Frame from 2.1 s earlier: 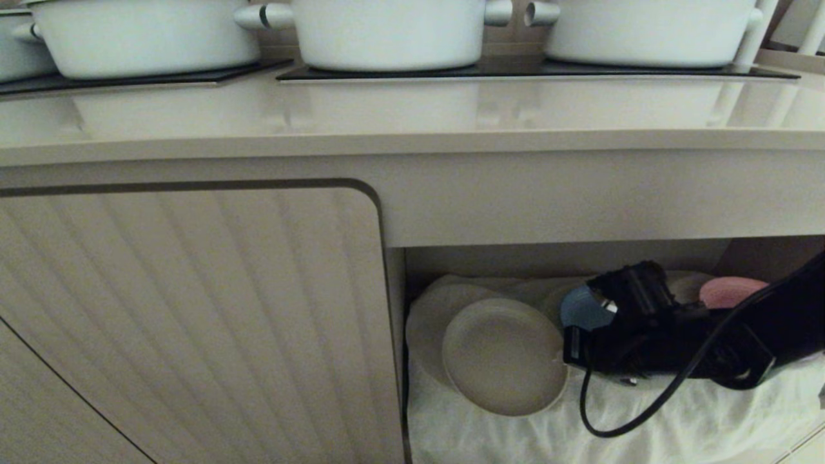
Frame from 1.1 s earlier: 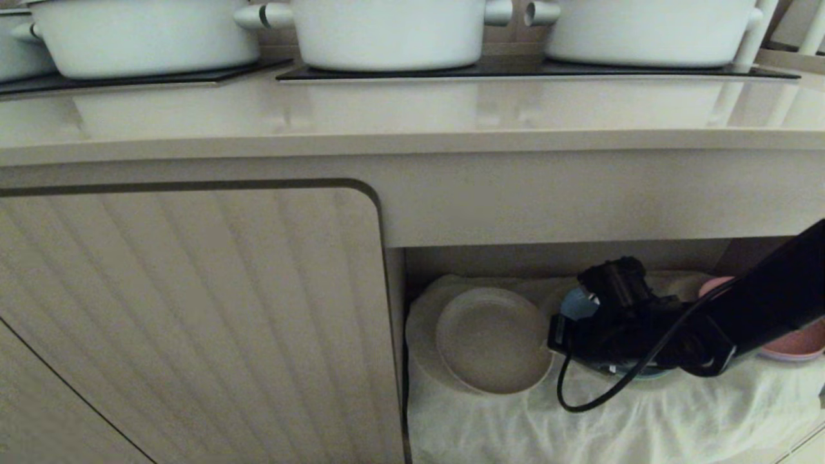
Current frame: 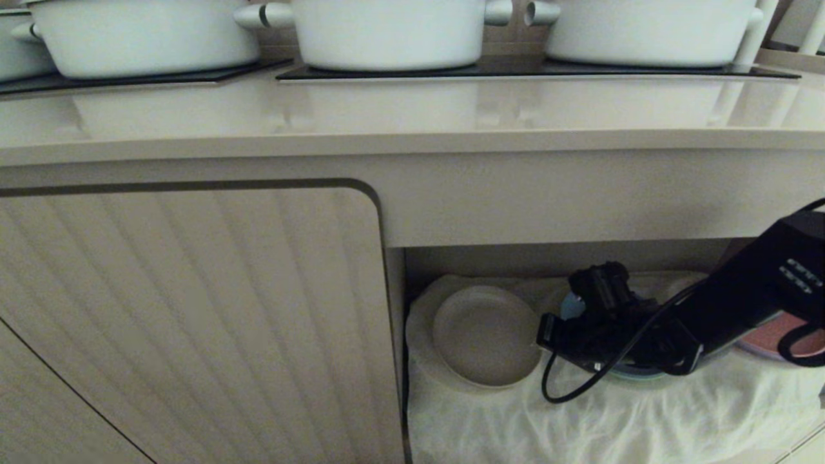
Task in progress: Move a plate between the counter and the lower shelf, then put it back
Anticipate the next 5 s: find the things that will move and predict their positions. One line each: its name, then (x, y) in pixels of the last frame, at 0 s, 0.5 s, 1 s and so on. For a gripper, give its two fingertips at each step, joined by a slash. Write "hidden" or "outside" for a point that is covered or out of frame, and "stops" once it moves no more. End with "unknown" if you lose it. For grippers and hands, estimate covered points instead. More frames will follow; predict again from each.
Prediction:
robot's right gripper: (536, 347)/(538, 348) (535, 349)/(537, 350) (528, 347)/(545, 355) (518, 343)/(553, 360) (516, 342)/(558, 362) (524, 355)/(561, 370) (550, 365)/(552, 366) (565, 379)/(567, 380) (609, 438)/(612, 438) outside outside

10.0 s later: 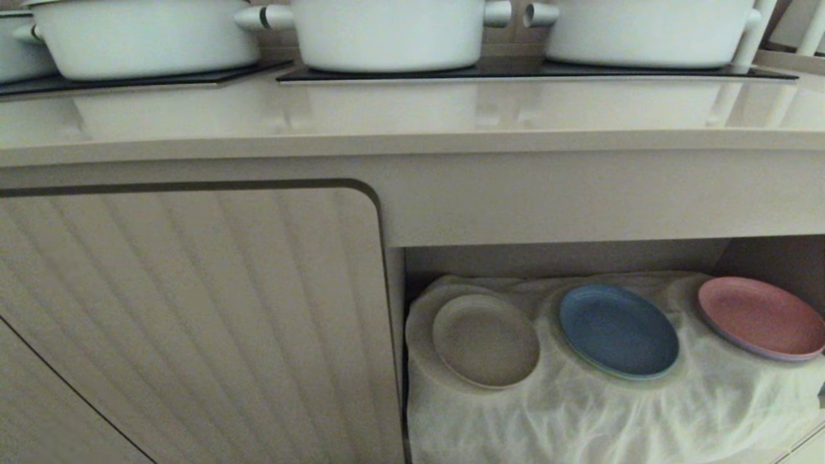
robot's right gripper: outside (744, 440)/(747, 438) (661, 428)/(663, 426) (584, 401)/(585, 399) (558, 390)/(559, 389) (545, 378)/(547, 377) (536, 358)/(538, 357) (534, 347)/(536, 347) (537, 340)/(539, 340) (526, 341)/(548, 339) (524, 345)/(561, 342)

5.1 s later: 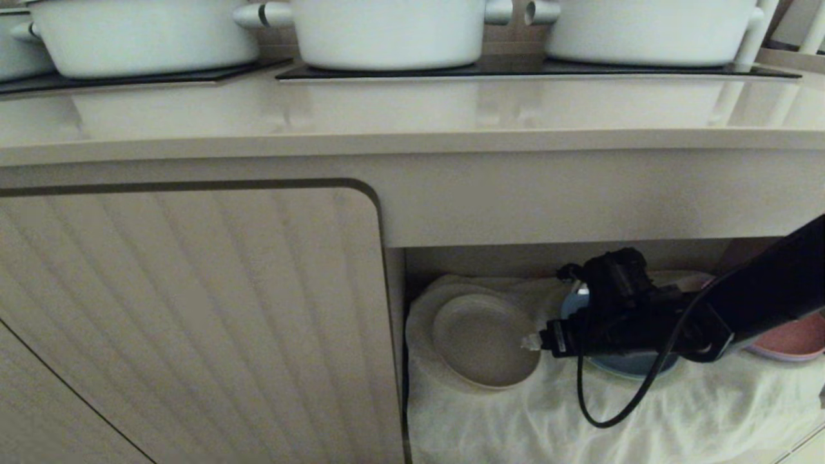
beige plate: (486, 340) (486, 340) (486, 340) (486, 340) (486, 340) (486, 340) (486, 340) (484, 341) (468, 347) (469, 355) (484, 360)
robot's right gripper: (524, 345)/(562, 343) (524, 344)/(567, 340) (522, 347)/(567, 341) (517, 342)/(563, 339) (505, 344)/(550, 341) (502, 347)/(547, 346) (496, 346)/(541, 345) (499, 346)/(536, 345) (517, 347)/(519, 347) (519, 349)/(520, 349) (532, 353)/(533, 353)

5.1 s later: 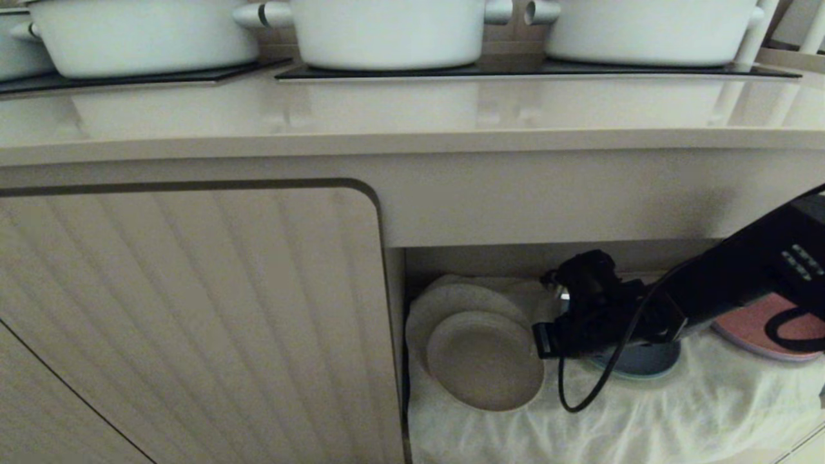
beige plate: (486, 361) (499, 376) (513, 393) (532, 409) (555, 429) (577, 450) (598, 459) (605, 462) (611, 463) stops
robot's right gripper: (535, 353)/(536, 353) (550, 362)/(551, 362) (566, 373)/(567, 373) (587, 388)/(588, 388) (615, 415)/(617, 415) (650, 452)/(652, 452) outside outside outside stops

